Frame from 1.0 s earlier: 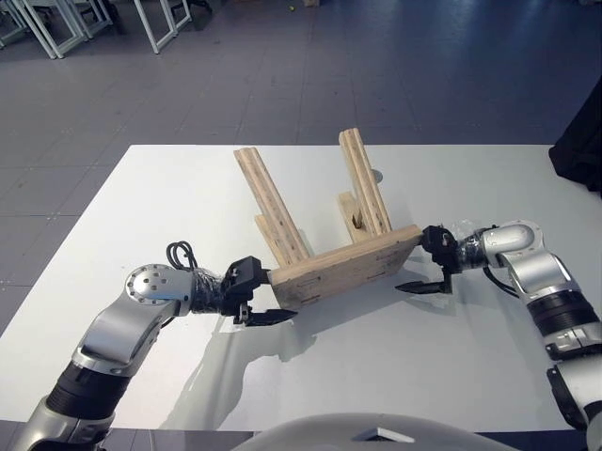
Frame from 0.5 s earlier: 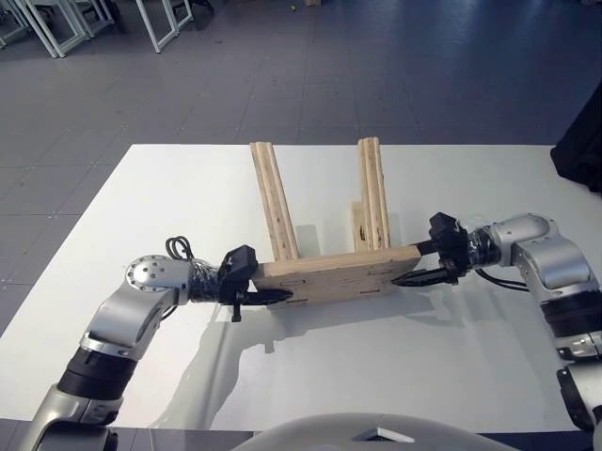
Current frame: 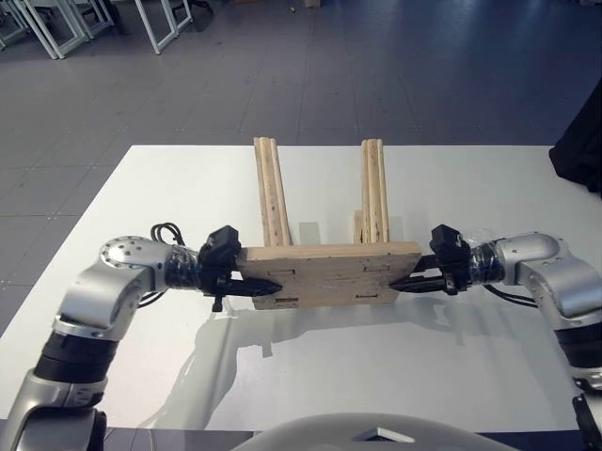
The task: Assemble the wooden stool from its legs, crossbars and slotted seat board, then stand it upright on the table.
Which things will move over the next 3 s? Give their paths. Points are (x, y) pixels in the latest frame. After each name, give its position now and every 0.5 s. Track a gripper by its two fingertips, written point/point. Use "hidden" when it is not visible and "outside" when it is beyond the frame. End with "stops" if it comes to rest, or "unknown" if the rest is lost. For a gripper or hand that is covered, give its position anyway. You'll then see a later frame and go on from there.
wooden stool: (327, 245) (315, 244) (318, 205) (325, 207) (331, 209) stops
left gripper: (283, 288)/(281, 275) (262, 267)/(262, 261) (263, 179)/(261, 189) (243, 161)/(253, 186) (225, 150)/(247, 184) (217, 169)/(248, 185) (211, 185)/(249, 185)
right gripper: (388, 286)/(389, 269) (401, 265)/(399, 254) (405, 171)/(400, 193) (424, 144)/(409, 187) (442, 130)/(417, 182) (456, 163)/(424, 181) (468, 189)/(429, 179)

